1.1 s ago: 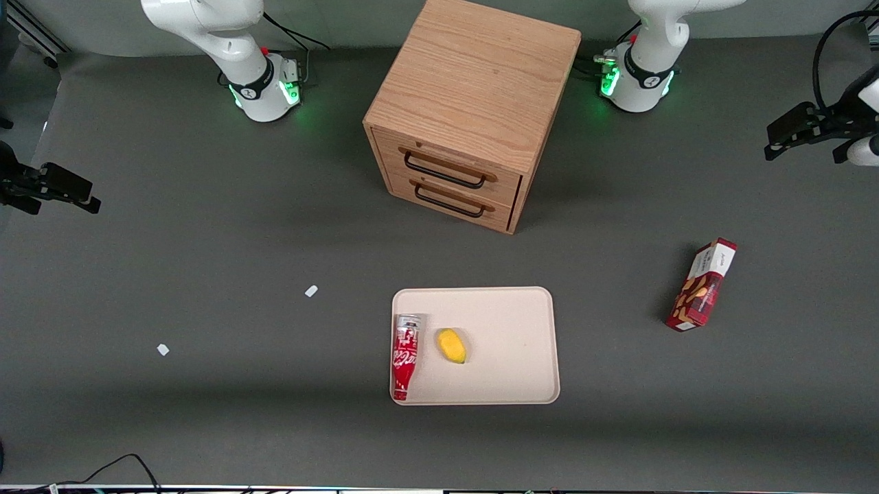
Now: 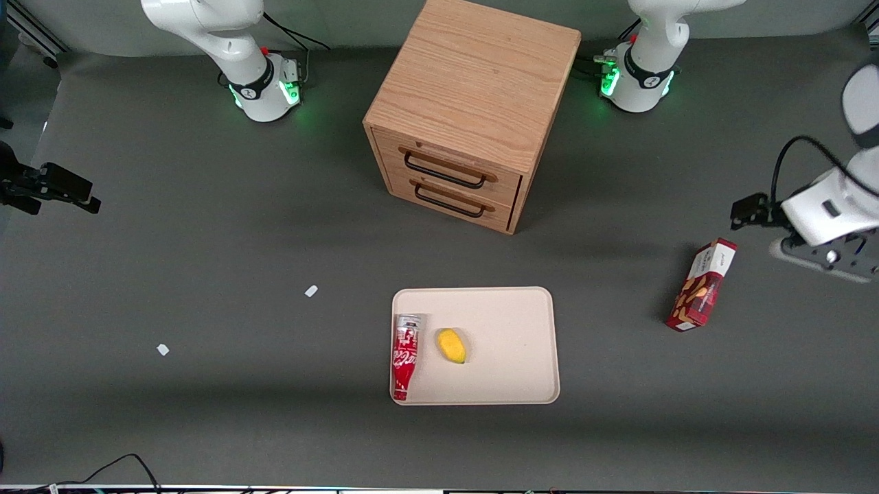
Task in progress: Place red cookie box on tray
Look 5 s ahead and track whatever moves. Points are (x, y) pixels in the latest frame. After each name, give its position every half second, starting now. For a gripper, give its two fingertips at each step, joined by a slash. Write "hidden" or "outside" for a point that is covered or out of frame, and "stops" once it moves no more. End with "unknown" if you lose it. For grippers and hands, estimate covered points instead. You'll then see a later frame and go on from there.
red cookie box: (702, 285) (702, 285) (702, 285) (702, 285) (705, 285) (706, 279) (705, 266) (625, 300) (563, 329) (545, 335) (545, 335)
gripper: (734, 227)/(787, 242) (709, 269)/(753, 286) (688, 277)/(727, 294) (689, 282)/(711, 292) (696, 285)/(703, 288) (723, 287)/(729, 289) (713, 267)/(720, 269) (610, 301)/(617, 302) (556, 331)/(562, 332) (540, 338)/(545, 337) (537, 341)/(562, 340)

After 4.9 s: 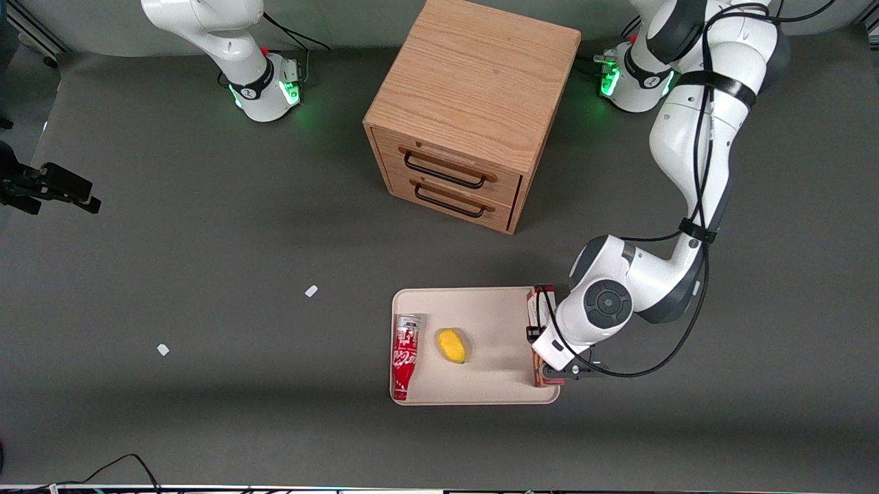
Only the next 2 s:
gripper: (538, 340)/(559, 340) (531, 343)/(570, 341) (539, 350)/(581, 346) (644, 301)/(695, 293) (771, 212)/(834, 212)

